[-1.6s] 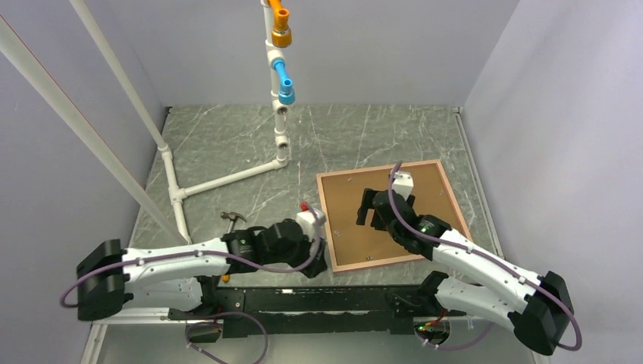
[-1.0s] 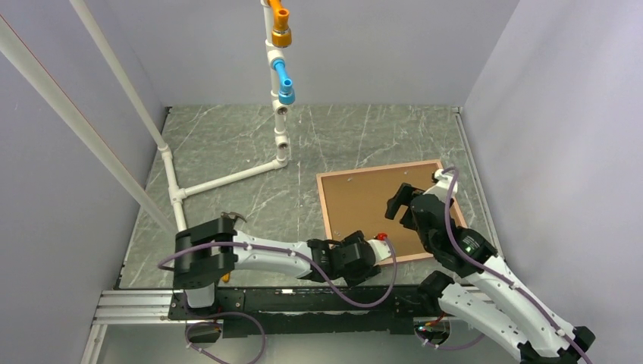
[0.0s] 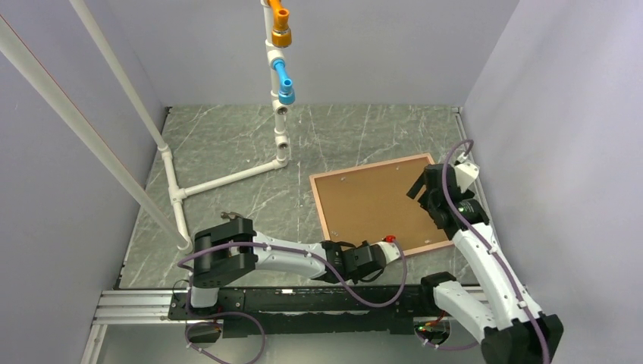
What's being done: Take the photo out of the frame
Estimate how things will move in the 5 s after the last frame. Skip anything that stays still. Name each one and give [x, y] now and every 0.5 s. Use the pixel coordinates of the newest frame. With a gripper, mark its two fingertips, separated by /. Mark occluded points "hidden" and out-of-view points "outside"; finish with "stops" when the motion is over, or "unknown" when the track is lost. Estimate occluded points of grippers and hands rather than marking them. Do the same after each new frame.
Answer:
pink picture frame: [384, 207] [369, 193] [359, 184] [358, 184] [357, 183] [375, 171] [392, 160] [394, 153] [391, 147] [399, 150] [418, 164]
photo of building and sky: hidden hidden hidden hidden hidden hidden hidden hidden hidden [399, 154] [418, 164]
brown backing board: [384, 207] [369, 193] [359, 184] [358, 184] [357, 183] [373, 171] [391, 160] hidden hidden hidden hidden
robot's left gripper: [360, 263]/[360, 263] [349, 246]/[349, 246] [357, 237]/[357, 237] [358, 236]/[359, 236] [365, 233]/[369, 236] [335, 198]/[348, 208] [317, 207]/[329, 217] [308, 203]/[320, 212] [301, 208]/[313, 216] [294, 208]/[306, 216] [293, 211]/[305, 218]
robot's right gripper: [418, 191]/[443, 207] [411, 199]/[435, 217] [379, 206]/[396, 221] [380, 199]/[390, 210] [390, 195]/[394, 199] [408, 158]/[414, 162] [419, 135]/[426, 137] [438, 115]/[445, 116] [386, 119]/[392, 117] [369, 151]/[374, 148] [379, 156]/[384, 153]

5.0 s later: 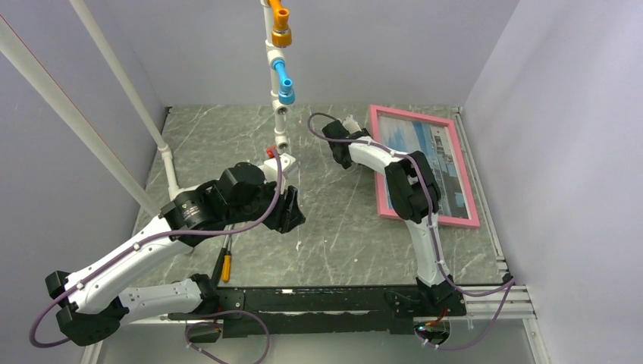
pink picture frame: [420, 165] [424, 160] [427, 157] [427, 159] [426, 161] [425, 160] [423, 155] [424, 149] [430, 153] [422, 161] [390, 181]
robot's left gripper: [293, 211]/[305, 218] [294, 211]/[306, 219] [293, 215]/[305, 222] [288, 222]/[300, 230] [289, 223]/[301, 230] [289, 224]/[301, 231] [285, 226]/[298, 233] [282, 227]/[295, 233] [281, 225]/[293, 231] stops
robot's right gripper: [380, 156]/[385, 153] [383, 152]/[388, 149] [381, 151]/[386, 147] [363, 161]/[380, 151] [372, 156]/[385, 155] [370, 154]/[376, 153] [370, 155]/[374, 154] [376, 133]/[381, 133] [389, 139]/[394, 139] [380, 151]/[386, 151] [335, 163]/[340, 164]

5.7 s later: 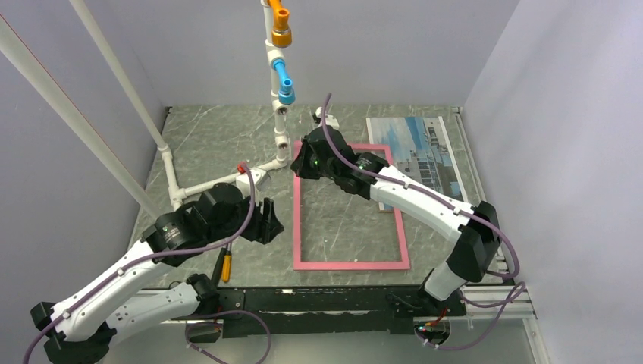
pink picture frame: [349, 206] [348, 207] [348, 207] [348, 207] [348, 207] [348, 207] [348, 207] [348, 207] [348, 206] [338, 204] [325, 210]
white pipe stand with blue and orange fittings: [216, 141] [216, 141] [216, 141] [216, 140] [216, 138] [217, 134] [216, 128] [215, 121] stops
robot's left gripper: [267, 220]/[283, 226] [257, 185]/[276, 187] [269, 156]/[283, 154] [287, 162]/[297, 159] [289, 159]/[299, 155] [290, 149]/[301, 144] [285, 142]/[297, 138] [279, 136]/[292, 131] [277, 134]/[289, 129] [292, 134]/[303, 129] [289, 130]/[302, 129]
robot's right gripper: [293, 166]/[293, 166] [313, 176]/[316, 176] [366, 187]/[381, 189] [371, 183]/[386, 186] [386, 187]/[404, 194] [388, 187]/[406, 192] [391, 187]/[410, 192] [391, 186]/[408, 190] [390, 186]/[401, 189] [387, 184]/[392, 185] [363, 183]/[368, 182]

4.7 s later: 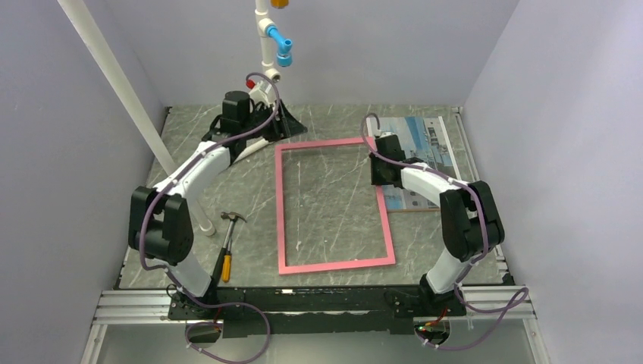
pink picture frame: [332, 204] [321, 213] [316, 210] stops
robot's left gripper: [294, 132]/[306, 129] [286, 138]/[299, 137] [285, 142]/[299, 141] [319, 161]/[332, 165] [375, 181]/[387, 184] [383, 187]/[395, 187] [382, 187]/[394, 185] [382, 187]/[393, 184] [380, 186]/[391, 184] [375, 185]/[387, 182] [374, 184]/[385, 182]
robot's right gripper: [374, 179]/[379, 179] [360, 187]/[365, 187] [356, 186]/[368, 187] [404, 163]/[424, 172] [461, 174]/[474, 193] [462, 180]/[475, 198] [456, 179]/[469, 196] [454, 175]/[467, 191] [454, 173]/[466, 190] [454, 180]/[461, 192] [457, 186]/[458, 188]

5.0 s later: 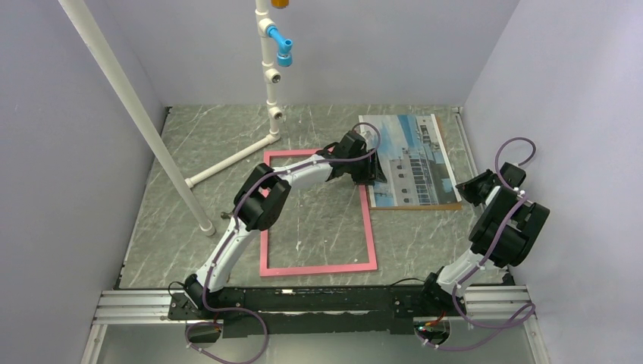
robot's left gripper: [374, 184]/[385, 182] [371, 186]/[385, 184] [374, 180]/[387, 179] [373, 180]/[386, 179] [370, 187]/[382, 186] [369, 186]/[381, 185] [369, 186]/[381, 185] [369, 186]/[381, 184] [368, 184]/[382, 184] [361, 148]/[377, 152] [364, 150]/[379, 153]
robot's right gripper: [457, 185]/[458, 188] [456, 186]/[456, 186] [459, 171]/[459, 171] [467, 155]/[470, 159] [455, 179]/[465, 193] [450, 186]/[461, 200] [447, 189]/[458, 203] [448, 181]/[459, 194] [445, 181]/[454, 194] [432, 142]/[450, 159] [425, 131]/[444, 144]

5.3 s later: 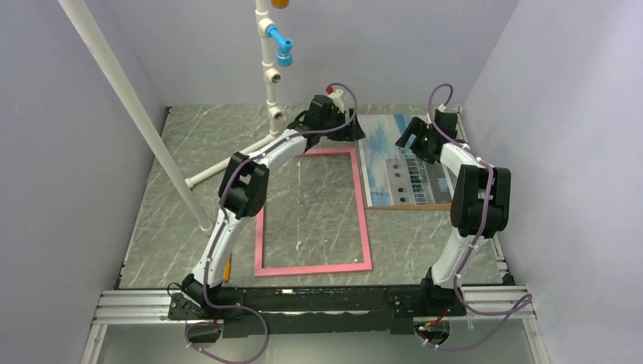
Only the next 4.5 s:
robot's left gripper: [348, 135]/[364, 136] [341, 136]/[352, 129] [351, 138]/[360, 129] [356, 136]/[361, 131] [359, 136]/[362, 132] [365, 136]/[370, 130] [371, 144]/[381, 138] [362, 148]/[375, 145] [345, 130]/[358, 127] [309, 138]/[324, 139]
robot's right gripper: [397, 143]/[416, 155] [401, 143]/[420, 155] [405, 142]/[424, 154] [407, 143]/[427, 155] [406, 144]/[426, 156] [406, 144]/[425, 156] [408, 148]/[428, 160] [389, 151]/[410, 161] [373, 153]/[392, 160] [354, 146]/[359, 147]

